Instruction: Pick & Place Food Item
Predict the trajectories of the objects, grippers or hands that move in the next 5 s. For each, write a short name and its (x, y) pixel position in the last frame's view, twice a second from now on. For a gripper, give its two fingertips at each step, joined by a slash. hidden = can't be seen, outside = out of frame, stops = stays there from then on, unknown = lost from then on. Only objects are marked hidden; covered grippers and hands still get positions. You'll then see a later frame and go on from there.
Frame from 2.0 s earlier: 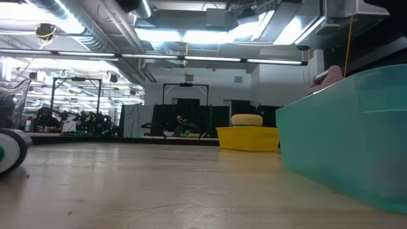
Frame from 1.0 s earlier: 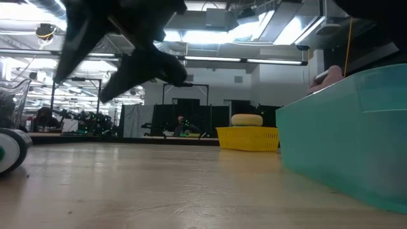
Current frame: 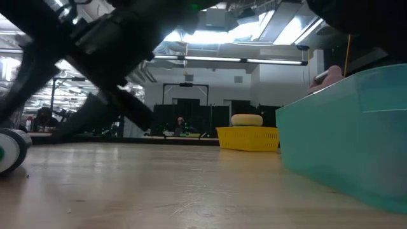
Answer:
white bottle with green nozzle: (4, 151) (67, 151) (96, 99) hidden hidden hidden hidden (151, 122) (147, 138) (135, 148) (120, 149)
robot's right gripper: outside/(47, 144) (33, 168)/(74, 178) (80, 154)/(95, 158) outside outside outside outside (151, 76)/(164, 79) (130, 137)/(145, 141) (99, 111)/(132, 127) (149, 64)/(144, 53)

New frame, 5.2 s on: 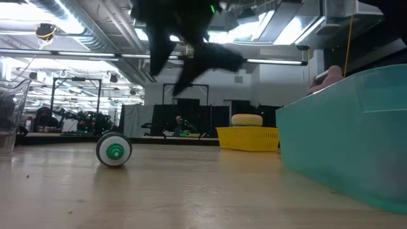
white bottle with green nozzle: (114, 149) (117, 149) (117, 149) (114, 149) (44, 148) (52, 149) (55, 149) (54, 149) (103, 148) (185, 148) (267, 147)
robot's right gripper: (174, 95)/(154, 79) (156, 121)/(130, 105) (143, 131)/(110, 112) (128, 156)/(95, 139) (118, 157)/(94, 145) (48, 14)/outside outside (8, 112)/(8, 113) (71, 137)/(71, 137) (140, 149)/(140, 149) (163, 60)/(167, 61)

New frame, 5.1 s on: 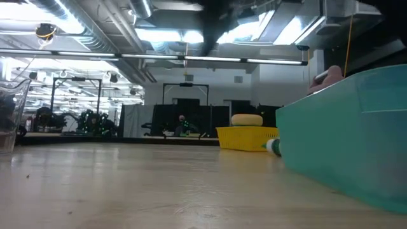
white bottle with green nozzle: (284, 147) (287, 147) (288, 147) (288, 147) (284, 144) (263, 106) hidden hidden hidden hidden hidden
robot's right gripper: (203, 56)/(205, 56) (281, 53)/(284, 54) (298, 107)/(305, 107) (294, 138)/(304, 135) (297, 162)/(305, 158) (270, 122)/(274, 123) outside outside outside outside outside

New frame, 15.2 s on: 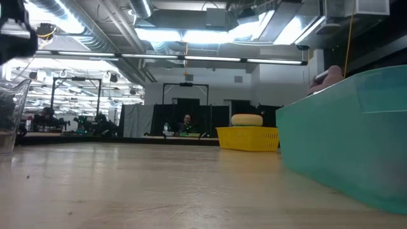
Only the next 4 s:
robot's left gripper: outside outside outside outside outside (9, 38)/outside (49, 55)/(19, 43) (53, 37)/(27, 14) (57, 4)/outside
robot's right gripper: outside outside outside (357, 20)/(331, 35) (366, 41)/(338, 55) (352, 64)/(329, 72) (367, 60)/(339, 75) (360, 64)/(334, 76) (362, 32)/(336, 48)

